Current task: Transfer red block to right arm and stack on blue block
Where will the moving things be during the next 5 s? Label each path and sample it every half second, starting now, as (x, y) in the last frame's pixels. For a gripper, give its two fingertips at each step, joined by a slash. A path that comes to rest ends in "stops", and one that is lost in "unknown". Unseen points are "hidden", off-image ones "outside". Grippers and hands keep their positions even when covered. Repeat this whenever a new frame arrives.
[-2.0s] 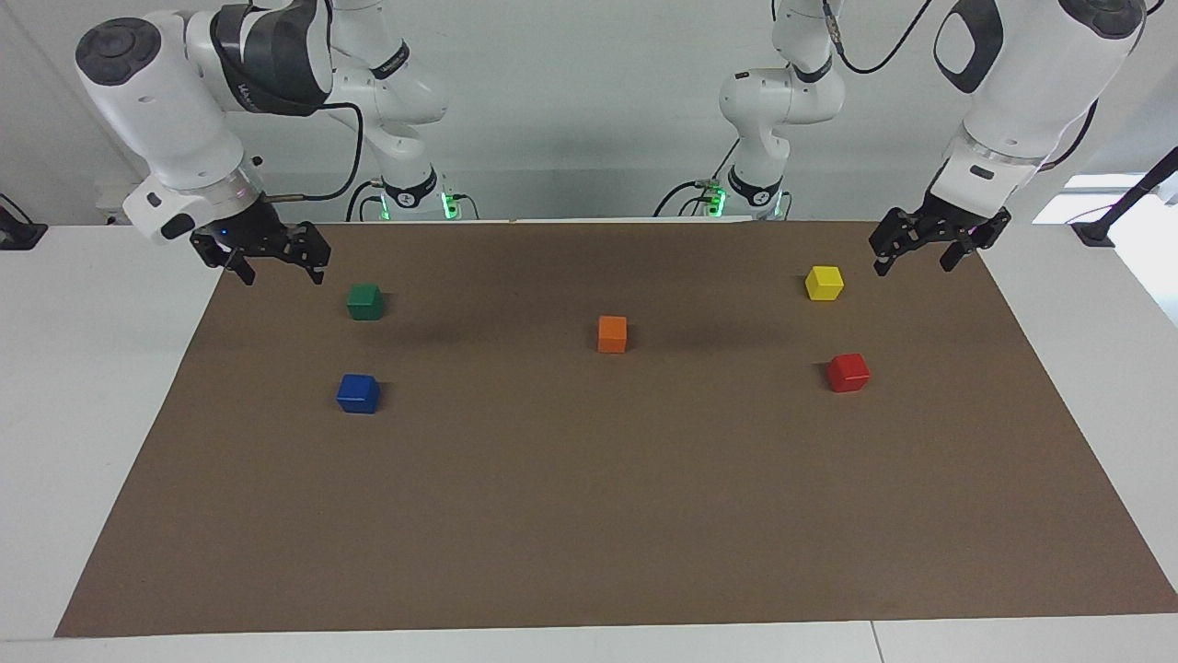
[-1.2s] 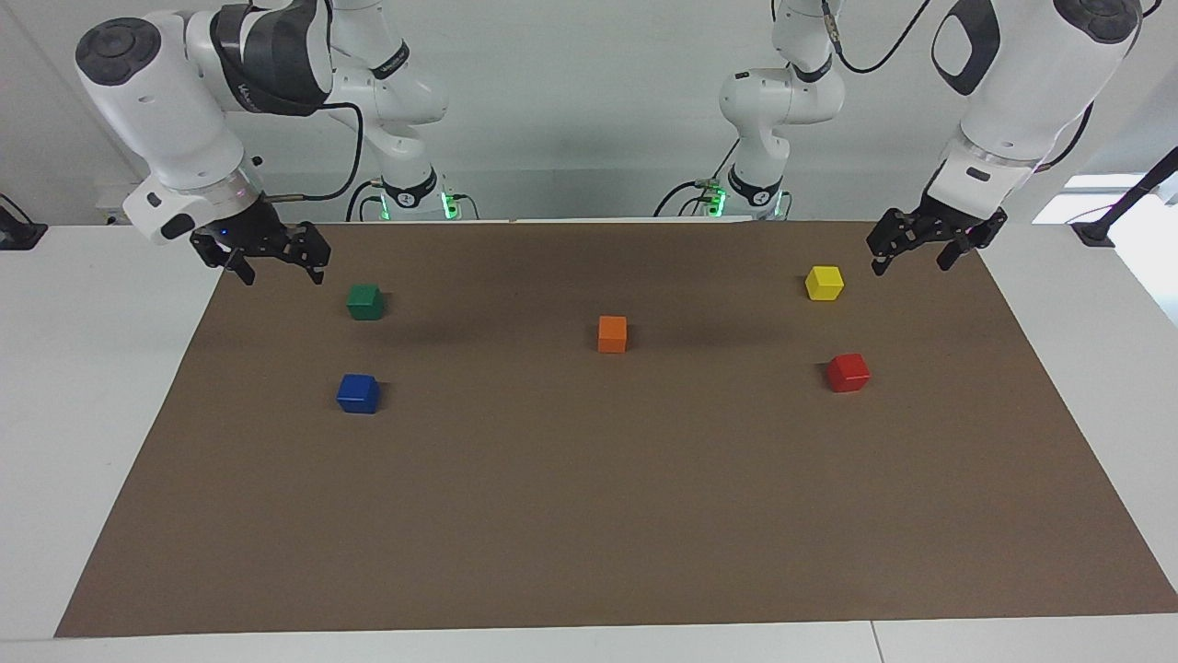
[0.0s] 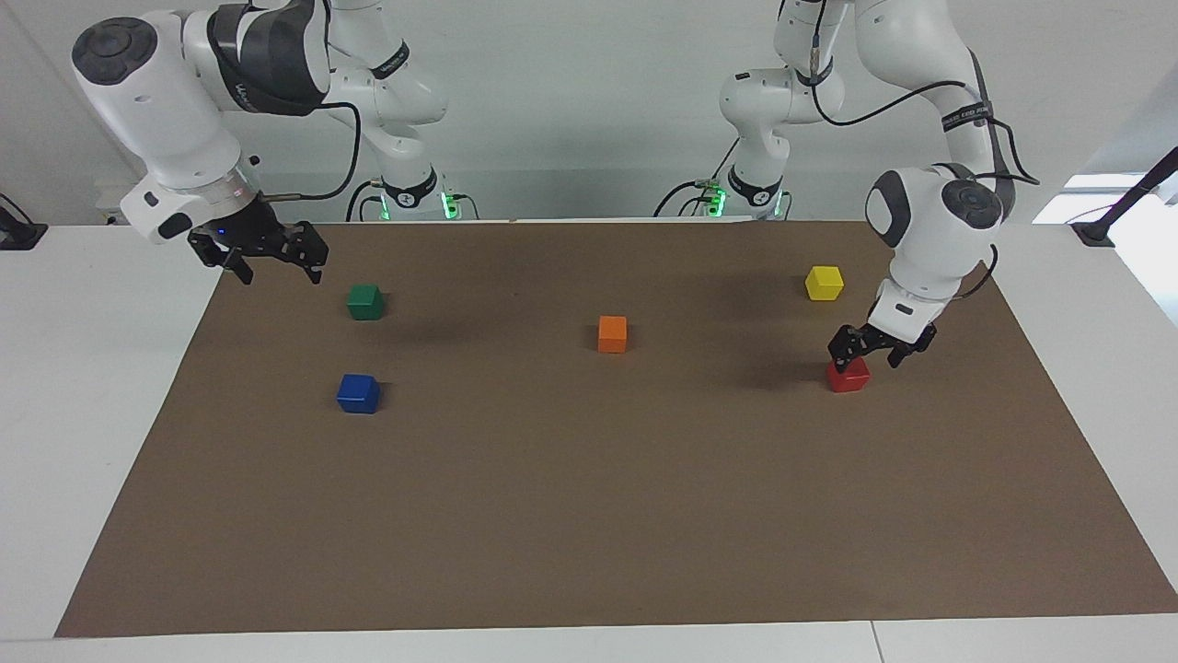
red block: (847, 372) (847, 372) (846, 371) (821, 358) (726, 276) (671, 240) (645, 243) (625, 250) (621, 255) stops
robot's left gripper: (840, 373)/(890, 367) (837, 379)/(884, 372) (835, 384)/(864, 380) (810, 368)/(830, 359) (708, 301)/(717, 281) (670, 243)/(668, 217) (640, 260)/(633, 231) (626, 276)/(617, 249) (626, 279)/(617, 252) stops
robot's right gripper: (251, 280)/(315, 279) (329, 302)/(377, 280) (439, 295)/(449, 259) (498, 307)/(476, 275) (581, 272)/(546, 247) (619, 269)/(586, 247) (628, 265)/(594, 243) (636, 278)/(607, 254) (640, 286)/(613, 256) (641, 286)/(615, 257) (642, 282)/(625, 262)

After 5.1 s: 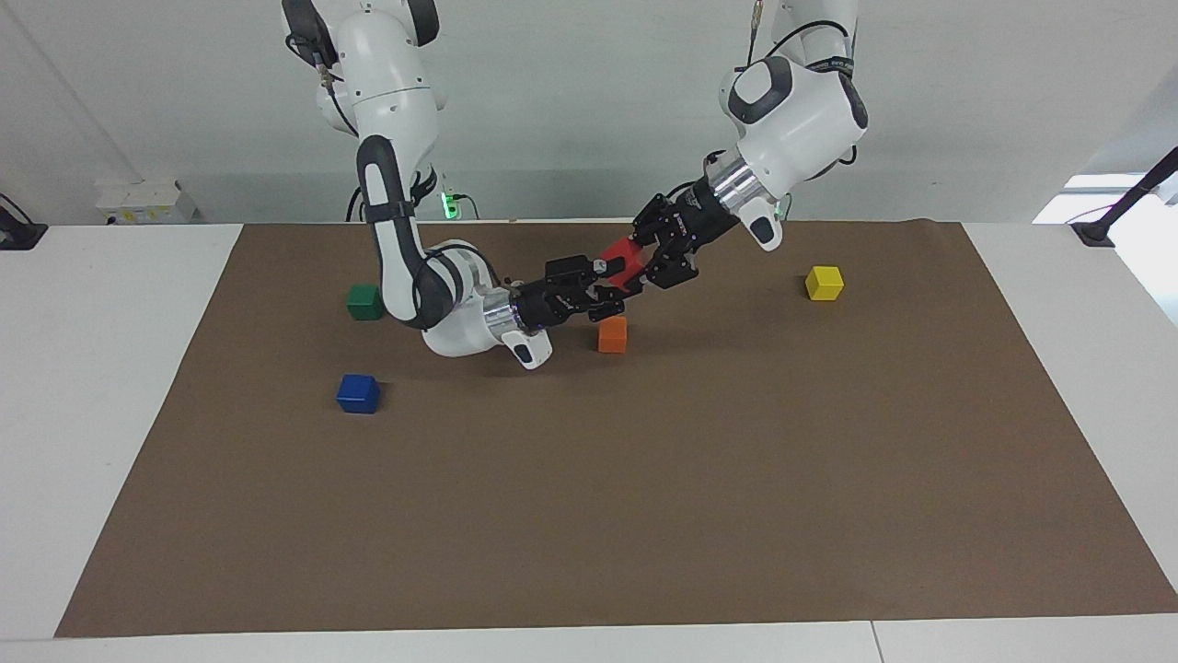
red block: (622, 263) (626, 267) (626, 260) (567, 261) (446, 289) (366, 327) (336, 356) (330, 368) (327, 377) (334, 384) (341, 386)
robot's left gripper: (627, 287)/(619, 261) (631, 291)/(620, 257) (730, 292)/(716, 249) (810, 299)/(811, 262) (864, 273)/(907, 251) (864, 277)/(920, 268) (886, 275)/(944, 274) (879, 274)/(938, 274) (874, 264)/(936, 266) stops
robot's right gripper: (642, 283)/(625, 264) (643, 288)/(629, 270) (643, 282)/(633, 266) (566, 270)/(574, 255) (431, 312)/(458, 305) (341, 340)/(377, 341) (318, 373)/(353, 377) (311, 382)/(344, 386) (310, 387)/(342, 391) (320, 394)/(351, 398) (332, 398)/(363, 401)

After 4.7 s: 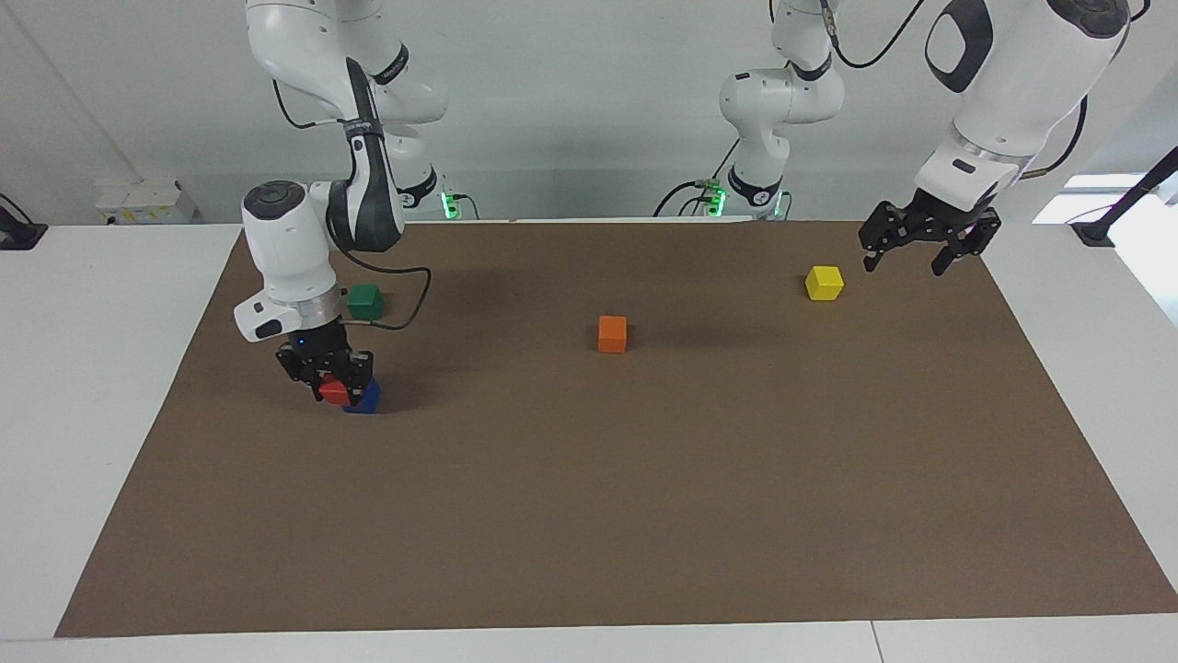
robot's right gripper: (322, 398)/(353, 402) (335, 397)/(366, 400) (334, 396)/(364, 400) (331, 396)/(362, 400) (320, 395)/(351, 400) (324, 395)/(354, 399) (332, 394)/(362, 398) (332, 393)/(363, 397) (332, 393)/(363, 397) (317, 386)/(369, 393) (299, 348)/(356, 356)

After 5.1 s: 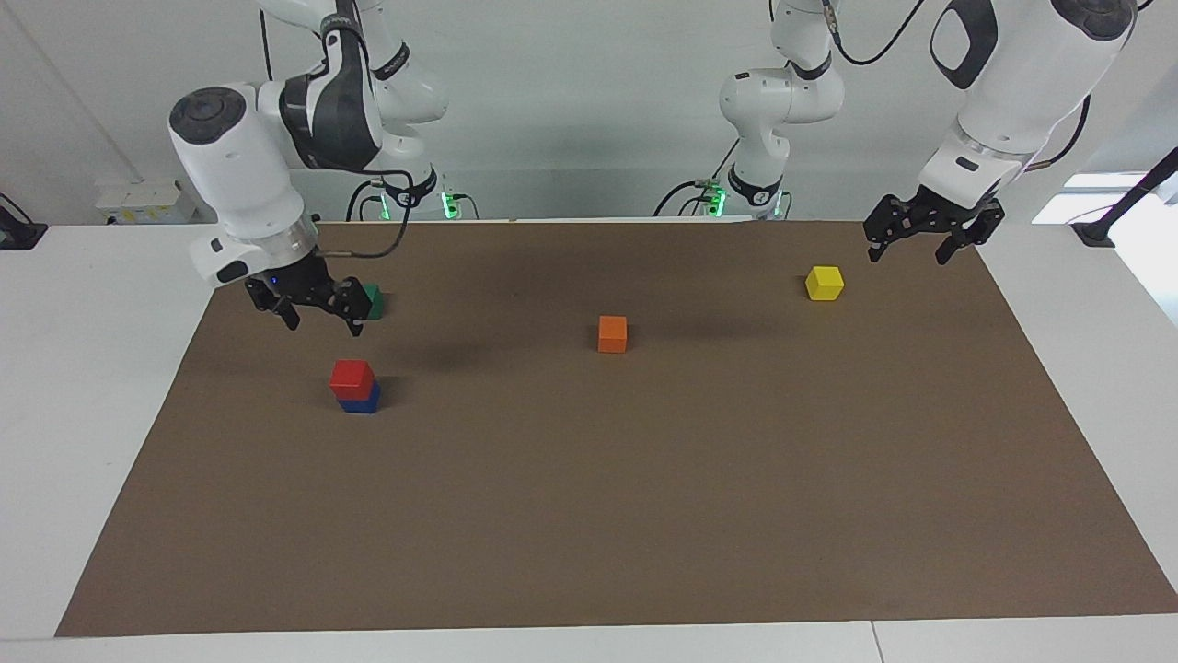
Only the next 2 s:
robot's right gripper: (297, 326)/(355, 332) (278, 253)/(341, 254) (268, 252)/(333, 253) (260, 252)/(325, 253) (254, 253)/(320, 254)

